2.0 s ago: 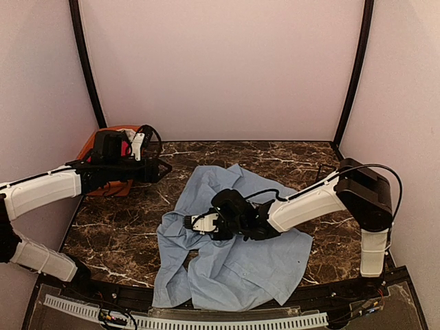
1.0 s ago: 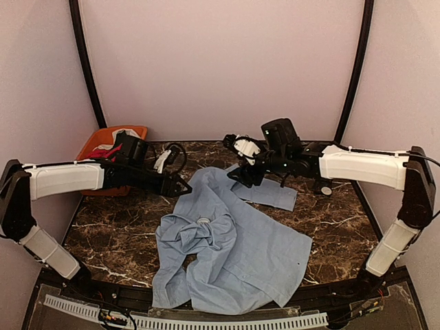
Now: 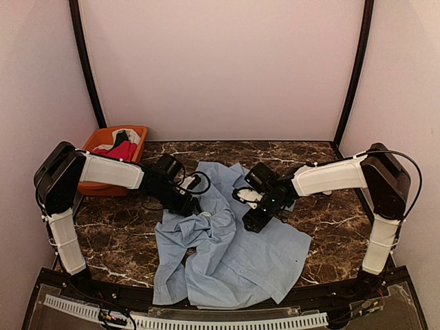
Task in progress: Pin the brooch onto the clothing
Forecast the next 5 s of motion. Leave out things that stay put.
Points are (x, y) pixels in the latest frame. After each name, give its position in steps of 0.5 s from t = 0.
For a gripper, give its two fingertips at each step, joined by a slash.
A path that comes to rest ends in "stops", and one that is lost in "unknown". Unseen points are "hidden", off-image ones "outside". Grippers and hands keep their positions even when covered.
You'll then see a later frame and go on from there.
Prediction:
light blue shirt: (230, 238) (226, 232) (226, 228) (228, 227) stops
robot's left gripper: (189, 213)/(201, 215) (174, 188)/(186, 191) (170, 170)/(182, 175) (161, 157)/(177, 162) (166, 166)/(182, 170) (169, 197)/(183, 200) (168, 205)/(180, 208) (157, 176)/(181, 180) (171, 170)/(194, 177) (168, 170)/(190, 178) (166, 177)/(188, 186)
robot's right gripper: (247, 228)/(259, 214) (253, 226)/(266, 213) (260, 223)/(274, 211) (267, 216)/(282, 204) (217, 154)/(233, 147) (213, 166)/(227, 159) (235, 169)/(248, 164) (253, 139)/(269, 135) (308, 174)/(321, 171) (319, 189)/(337, 188) (319, 189)/(336, 190)

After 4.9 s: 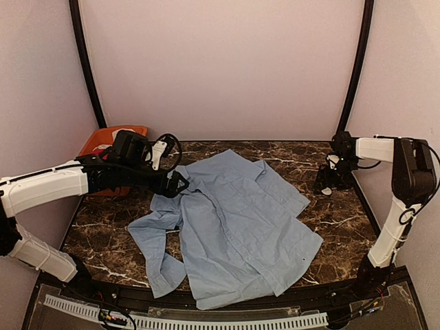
round brooch: (327, 191) (327, 191) (329, 191) (329, 191) (329, 191) (323, 179) (292, 163) (247, 149) (237, 158) (236, 165) (233, 167)
robot's left gripper: (166, 176)/(188, 185) (165, 180)/(187, 188) (166, 180)/(188, 187) (165, 179)/(187, 186) (165, 178)/(187, 186) (169, 178)/(190, 185) (190, 175)/(207, 178) (214, 172)/(230, 184) (224, 162)/(241, 177) (229, 164)/(243, 177) (231, 163)/(242, 174)
robot's right gripper: (320, 188)/(338, 189) (319, 189)/(335, 189) (324, 188)/(337, 189) (323, 189)/(335, 191) (325, 190)/(333, 191) (327, 180)/(335, 182) (275, 151)/(284, 152) (231, 142)/(241, 143) (232, 158)/(241, 159) (228, 162)/(238, 164) (226, 165)/(236, 167)

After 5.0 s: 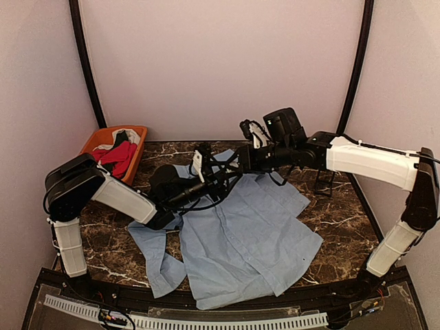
round brooch: (233, 167) (232, 166) (232, 164) (230, 163) (224, 167) (218, 178) (218, 191) (218, 193) (217, 192) (216, 187) (215, 183)
robot's left gripper: (231, 164)/(241, 173) (233, 166)/(238, 170) (235, 167)/(236, 168) (234, 167)/(234, 168) (229, 158)/(229, 158) (222, 184)/(222, 185) (221, 199)/(222, 199) (222, 199)/(222, 200) (221, 197)/(222, 200) (205, 180)/(207, 187) (207, 181)/(209, 187)
robot's right gripper: (226, 165)/(235, 166) (225, 165)/(234, 166) (224, 163)/(234, 164) (224, 160)/(238, 160) (236, 168)/(243, 160) (237, 170)/(235, 161) (226, 183)/(224, 176) (218, 192)/(217, 188) (217, 190)/(217, 190) (215, 182)/(215, 182) (215, 180)/(215, 180)

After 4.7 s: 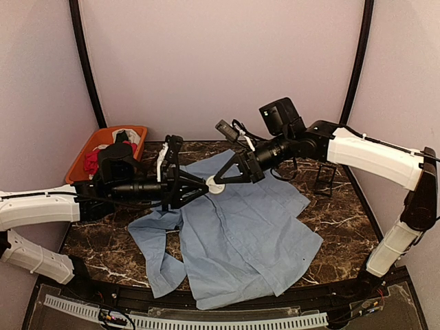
robot's left gripper: (205, 183)/(208, 189) (208, 181)/(210, 186) (208, 182)/(211, 187) (209, 181)/(211, 184) (209, 182)/(211, 187) (209, 183)/(211, 187) (208, 184)/(209, 186) (204, 181)/(207, 185) (193, 166)/(198, 172) (194, 179)/(201, 187) (206, 181)/(209, 193)
robot's right gripper: (216, 181)/(216, 180) (216, 180)/(216, 180) (214, 179)/(214, 179) (213, 181)/(214, 181) (212, 182)/(212, 182) (210, 182)/(211, 182) (210, 182)/(210, 182) (207, 182)/(207, 182) (208, 186)/(208, 186) (213, 179)/(214, 179) (217, 188)/(218, 188)

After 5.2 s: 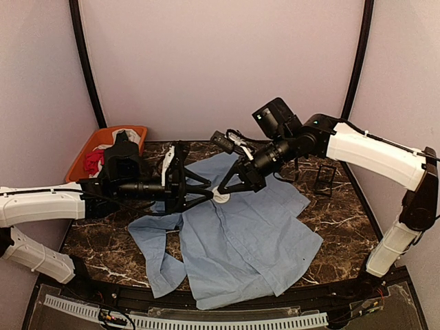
round brooch: (221, 195) (223, 201) (224, 203) (225, 202) (226, 198) (228, 188) (230, 178) (228, 170) (227, 171) (226, 171) (226, 166)
robot's left gripper: (210, 184)/(212, 194) (220, 194)/(220, 201) (220, 195)/(220, 201) (220, 200)/(220, 202) (221, 196)/(221, 197) (221, 186)/(221, 186) (223, 178)/(223, 177) (223, 170)/(222, 170) stops
robot's right gripper: (219, 191)/(220, 191) (221, 198)/(221, 198) (223, 200)/(223, 199) (223, 199)/(223, 199) (222, 202)/(223, 194) (244, 192)/(248, 159) (250, 200)/(255, 163) (236, 179)/(241, 161) (232, 174)/(234, 165) stops

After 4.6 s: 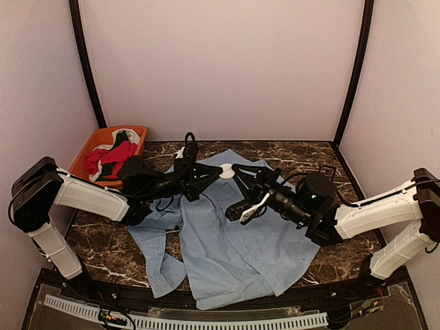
round brooch: (226, 171) (226, 165) (227, 158) (228, 159) (236, 196) (237, 207) hidden (241, 202) stops
robot's left gripper: (222, 172)/(222, 171) (222, 172)/(222, 171) (222, 176)/(218, 166) (191, 136)/(192, 135) (199, 160)/(205, 176) (222, 191)/(222, 213) (234, 200)/(234, 217) (228, 198)/(230, 214) (232, 191)/(233, 208) (237, 192)/(239, 207) (238, 196)/(239, 209)
robot's right gripper: (232, 172)/(233, 167) (231, 171)/(232, 168) (231, 171)/(231, 170) (235, 150)/(235, 150) (244, 195)/(244, 195) (246, 207)/(246, 206) (245, 208)/(245, 207) (247, 204)/(247, 203) stops

